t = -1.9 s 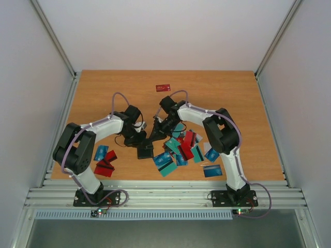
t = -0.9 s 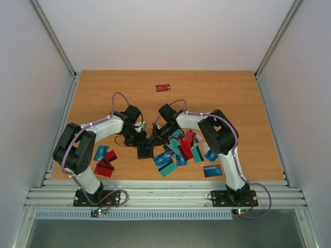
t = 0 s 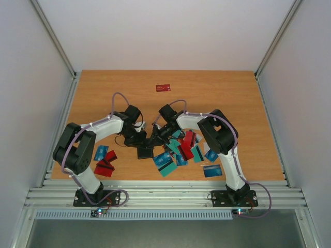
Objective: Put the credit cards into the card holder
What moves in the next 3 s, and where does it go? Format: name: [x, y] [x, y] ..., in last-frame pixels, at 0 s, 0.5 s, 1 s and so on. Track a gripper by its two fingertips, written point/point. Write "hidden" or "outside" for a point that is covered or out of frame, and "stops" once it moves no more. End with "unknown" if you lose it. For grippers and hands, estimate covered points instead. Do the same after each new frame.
robot's left gripper: [145, 147]/[145, 147] [145, 148]/[145, 148] [142, 145]/[145, 145] [120, 117]/[139, 117] [104, 111]/[124, 112] [97, 119]/[116, 120] [94, 120]/[112, 120]
robot's right gripper: [147, 147]/[147, 147] [148, 148]/[148, 148] [148, 147]/[149, 148] [166, 109]/[180, 112] [200, 98]/[220, 99] [206, 105]/[227, 104] [215, 126]/[234, 126]

